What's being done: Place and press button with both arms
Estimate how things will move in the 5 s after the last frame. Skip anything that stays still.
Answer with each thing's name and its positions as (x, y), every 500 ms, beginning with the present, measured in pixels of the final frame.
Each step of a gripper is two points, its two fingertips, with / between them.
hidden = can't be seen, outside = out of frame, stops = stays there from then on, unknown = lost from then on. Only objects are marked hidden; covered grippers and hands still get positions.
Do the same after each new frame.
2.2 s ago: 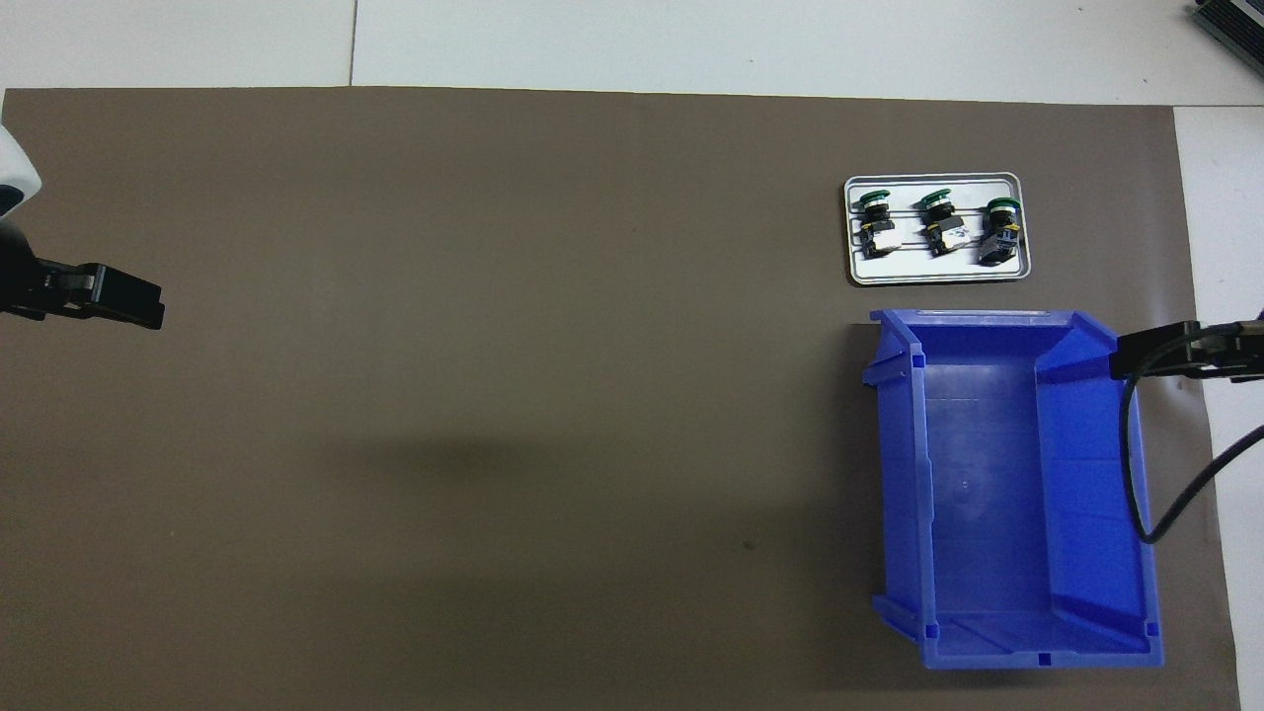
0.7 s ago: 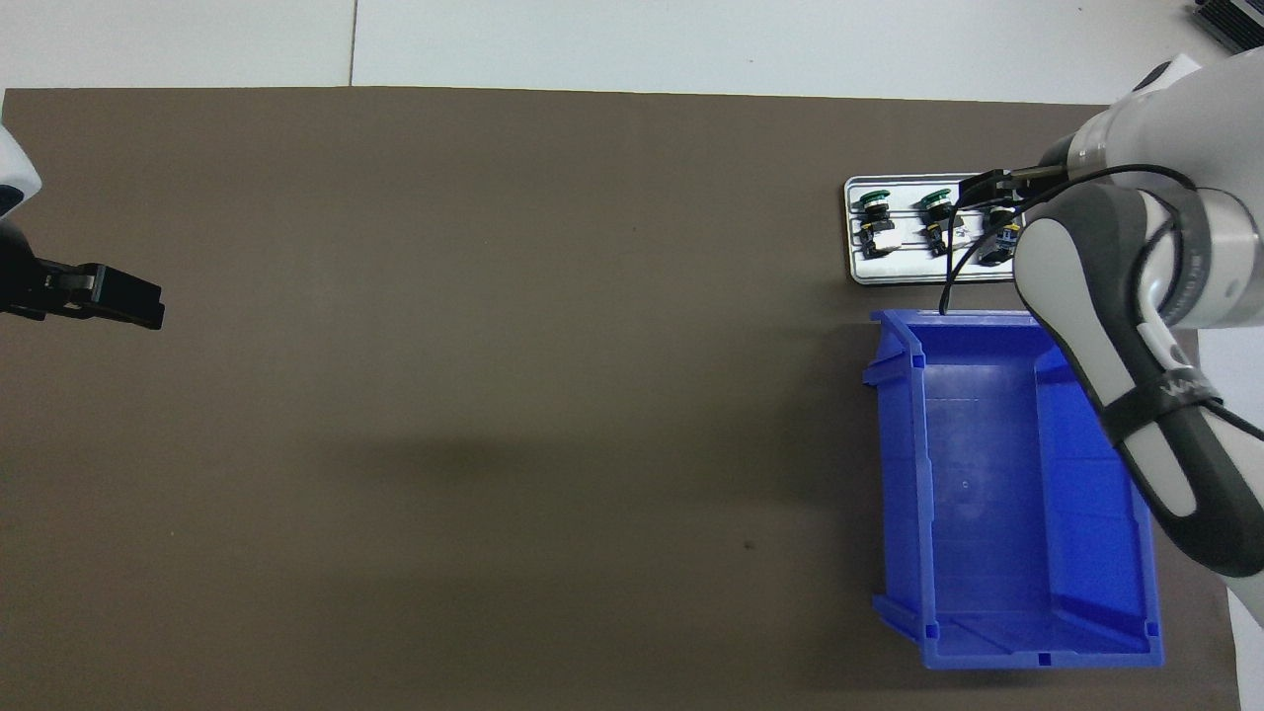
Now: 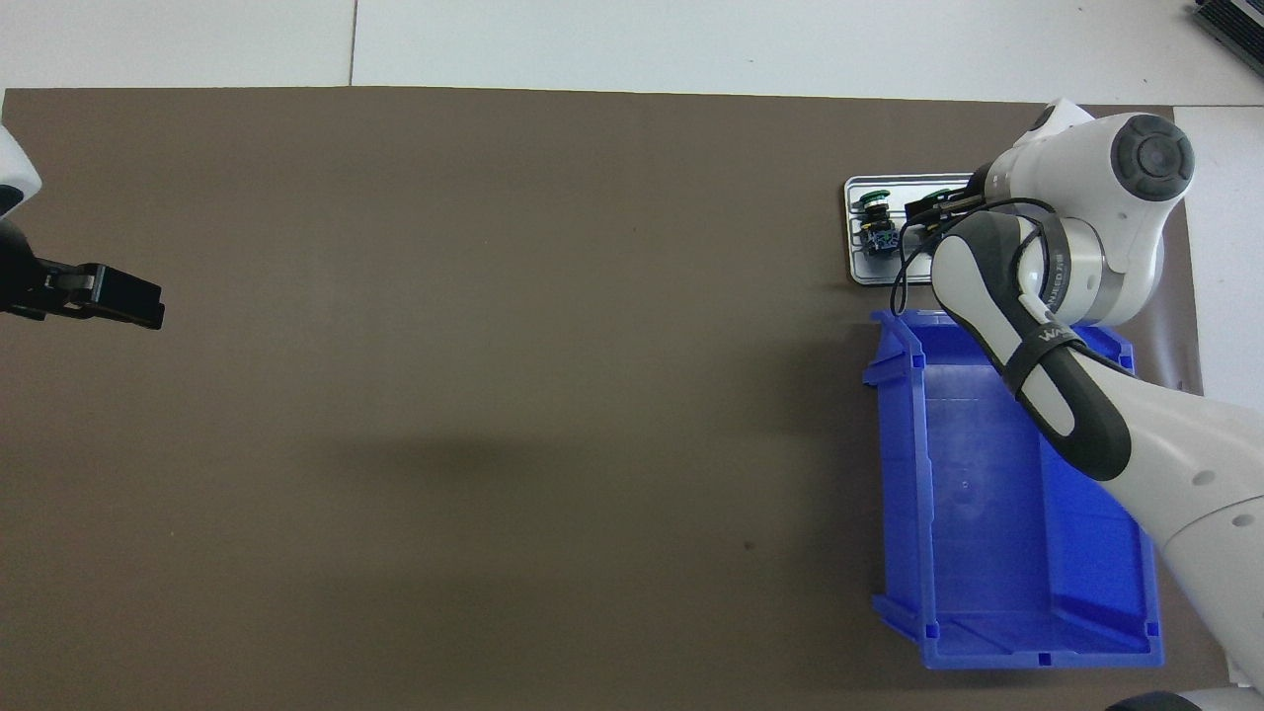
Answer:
green-capped push button: (942, 221) (943, 219) (945, 200) (898, 195) (746, 277) (598, 356) (591, 379) hidden (593, 389) (593, 389) hidden
robot's left gripper: (147, 315)/(36, 307) (147, 315)/(36, 307) (147, 315)/(36, 307) (147, 315)/(36, 307) (147, 315)/(36, 307) (147, 315)/(36, 307) (147, 315)/(36, 307) (193, 315)/(84, 300) (351, 316)/(253, 283) (458, 371)/(381, 313) (558, 402)/(507, 329)
robot's right gripper: (981, 200)/(917, 213) (964, 222)/(917, 230) (965, 206)/(936, 200) (911, 194)/(890, 164) (689, 296)/(680, 260) (595, 376)/(591, 343) (593, 402)/(590, 367) (634, 365)/(623, 293) (805, 294)/(766, 219) (1054, 271)/(972, 224) (1208, 290)/(1106, 250)

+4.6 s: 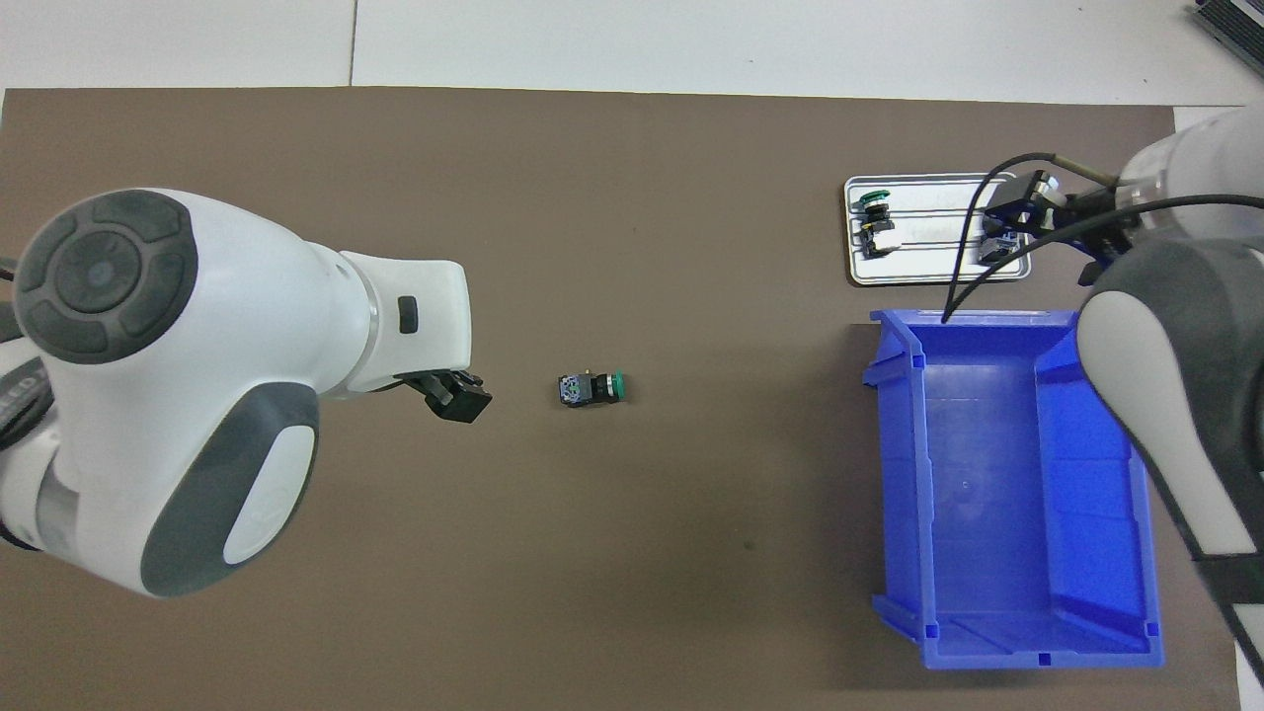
green-capped push button: (593, 389) hidden hidden hidden hidden hidden hidden hidden hidden (563, 326) (555, 344)
robot's left gripper: (471, 384)/(401, 319) (572, 404)/(528, 332) (607, 422)/(580, 355) (632, 424)/(611, 367) (633, 417)/(613, 363) (631, 417)/(612, 365) (628, 414)/(613, 372) (625, 404)/(615, 377) (612, 381)/(601, 354) (585, 333)/(570, 308) (578, 343)/(565, 318)
robot's right gripper: (1094, 272)/(1007, 230) (1231, 300)/(1126, 258) outside/(1155, 304) (1262, 342)/(1146, 331) (1259, 345)/(1143, 334) (1253, 344)/(1137, 335) stops

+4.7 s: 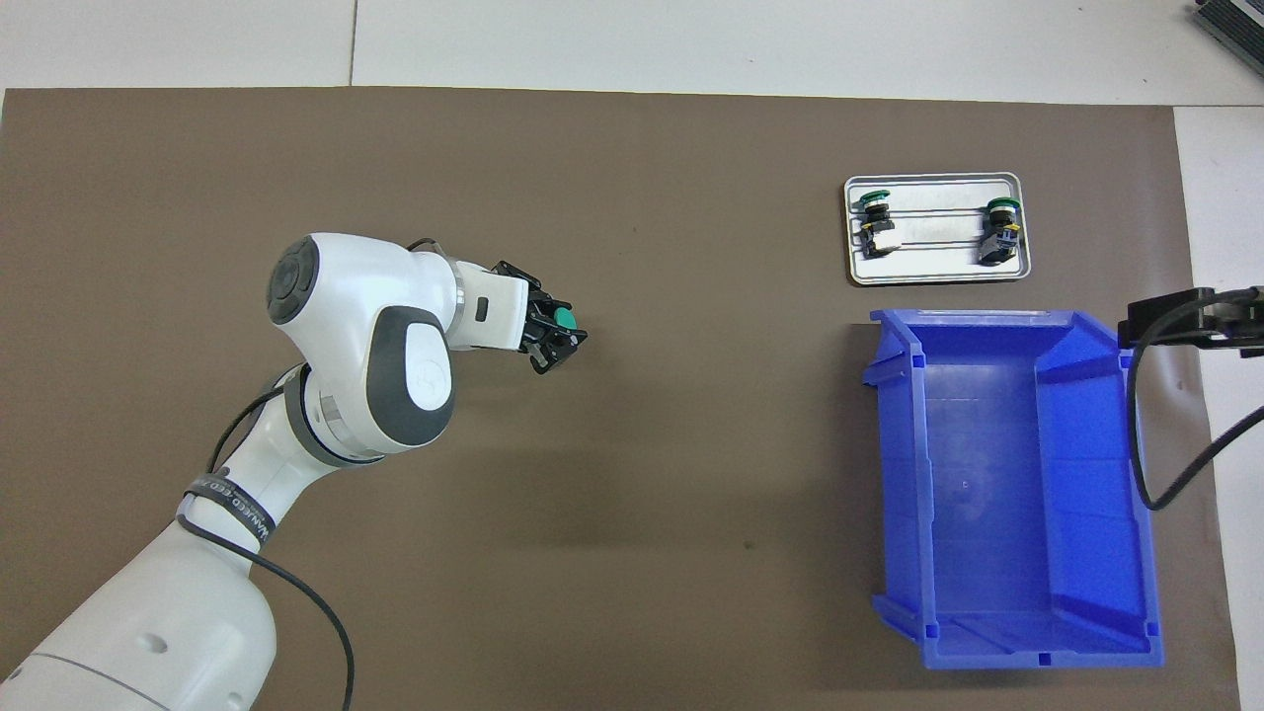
green-capped push button: (563, 326) (547, 361) (530, 397) (532, 419) (555, 424) (575, 431) (571, 433) (568, 434) (560, 434) stops
robot's left gripper: (580, 332)/(566, 308) (577, 360)/(564, 335) (575, 388)/(563, 363) (533, 427)/(525, 399) (559, 427)/(551, 399) (593, 436)/(584, 407) (589, 439)/(580, 410) (587, 442)/(578, 413) (585, 447)/(573, 407) (574, 454)/(553, 389) (577, 429)/(561, 365)

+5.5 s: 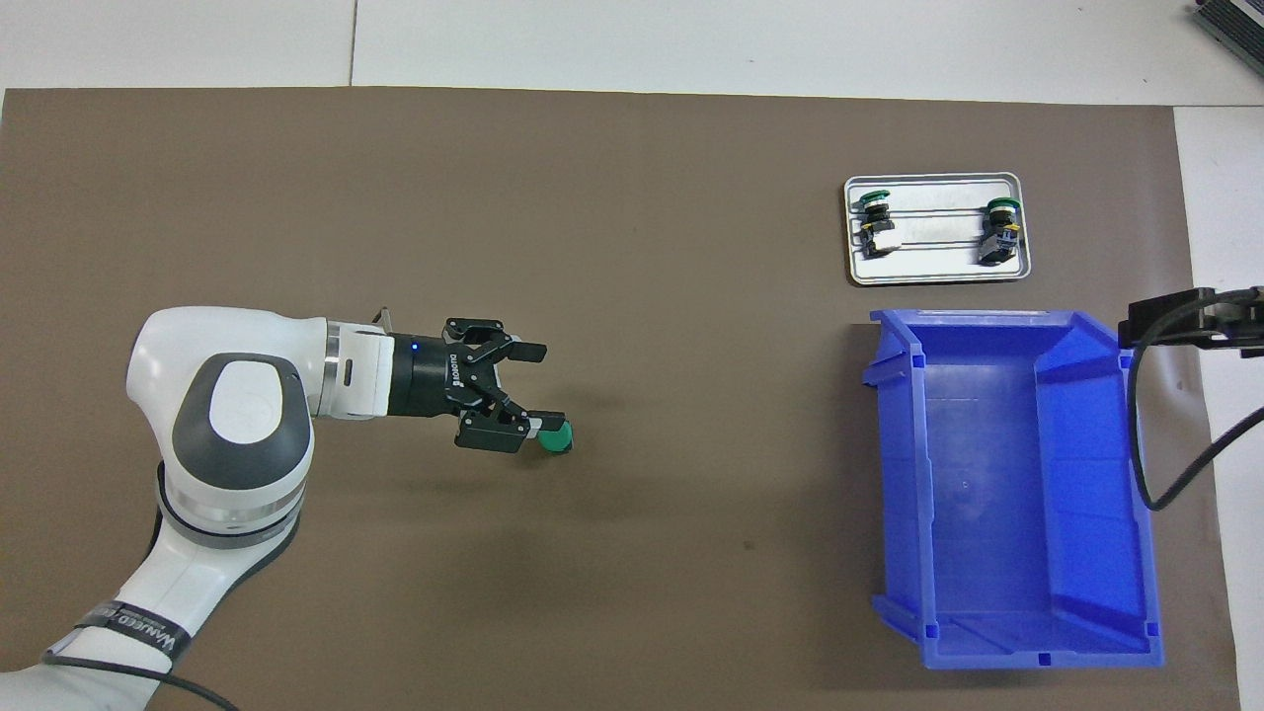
robot's left gripper: (558, 414)/(540, 351) (504, 438)/(468, 378) (501, 447)/(435, 404) (536, 437)/(458, 416) (552, 433)/(525, 429) (551, 414)/(550, 414) (553, 407)/(552, 407) (546, 414)/(545, 414) (545, 417)/(544, 417) (544, 410)/(544, 410) (449, 341)/(448, 341)
robot's right gripper: (1245, 343)/(1128, 335) (1245, 343)/(1128, 335) (1245, 343)/(1128, 335) (1245, 343)/(1128, 335) (1245, 343)/(1128, 335) (1245, 343)/(1128, 335) (1245, 343)/(1128, 335) (1245, 343)/(1128, 335) (1245, 343)/(1128, 335) (1244, 343)/(1128, 335) (1184, 344)/(1072, 343)

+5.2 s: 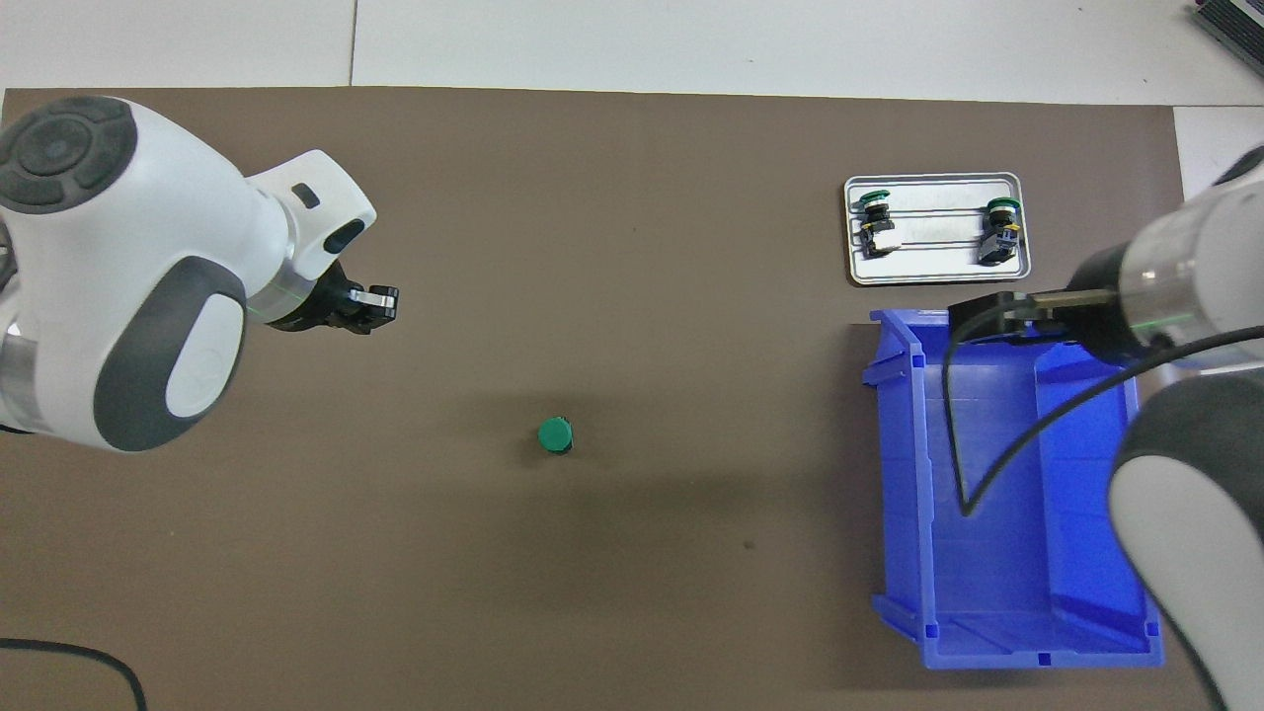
green-capped push button: (555, 434) (555, 434) hidden hidden hidden hidden hidden (1003, 300) (1026, 379) (983, 396) (975, 397)
robot's left gripper: (366, 321)/(364, 321) (218, 312)/(192, 312) (206, 326)/(156, 327) (213, 304)/(103, 308) (210, 289)/(103, 287) (203, 284)/(92, 278) stops
robot's right gripper: (1068, 332)/(961, 334) (720, 355)/(631, 358) (582, 399)/(505, 406) (590, 402)/(520, 415) (589, 418)/(534, 430) (576, 417)/(550, 423) (673, 341)/(643, 344) (983, 282)/(949, 287) (1025, 365)/(996, 370) (990, 383)/(964, 388) (993, 382)/(950, 389)

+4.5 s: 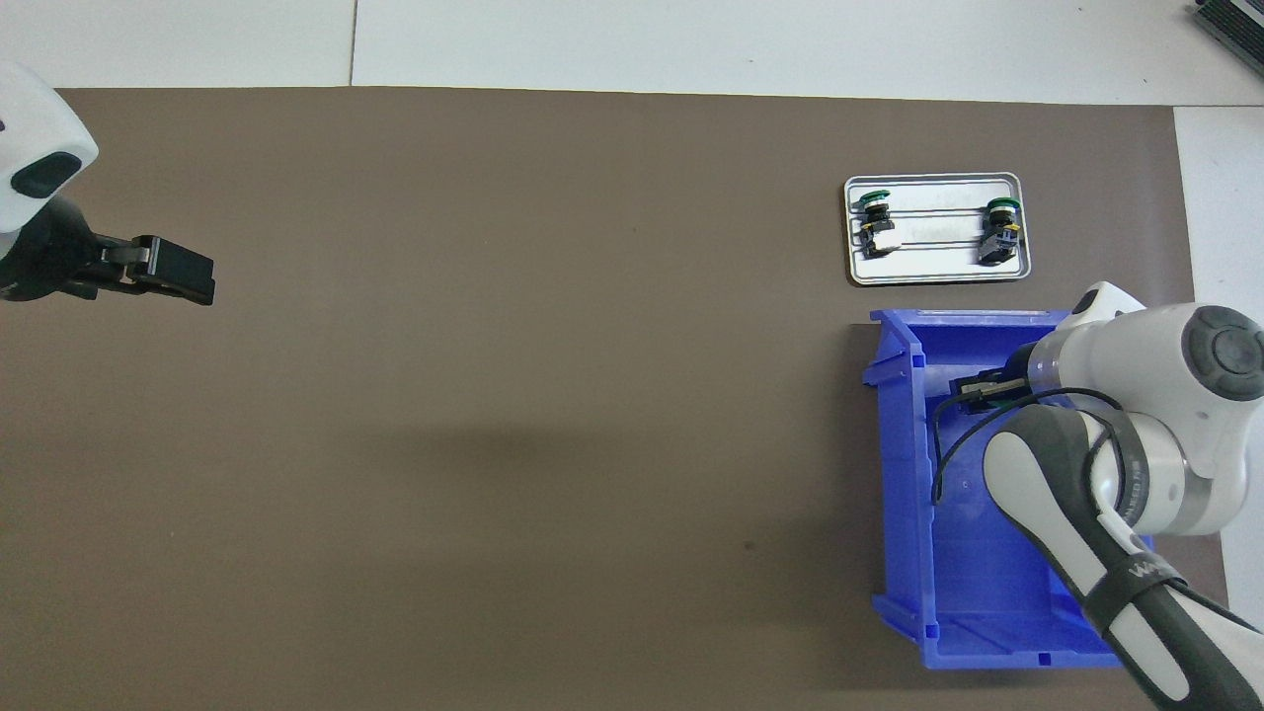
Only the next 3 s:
robot's right gripper: (990, 383)/(963, 388) (995, 381)/(950, 389) (1082, 315)/(999, 316) (1218, 326)/(1113, 320) outside/(1176, 373) outside/(1159, 364) (1258, 344)/(1143, 341)

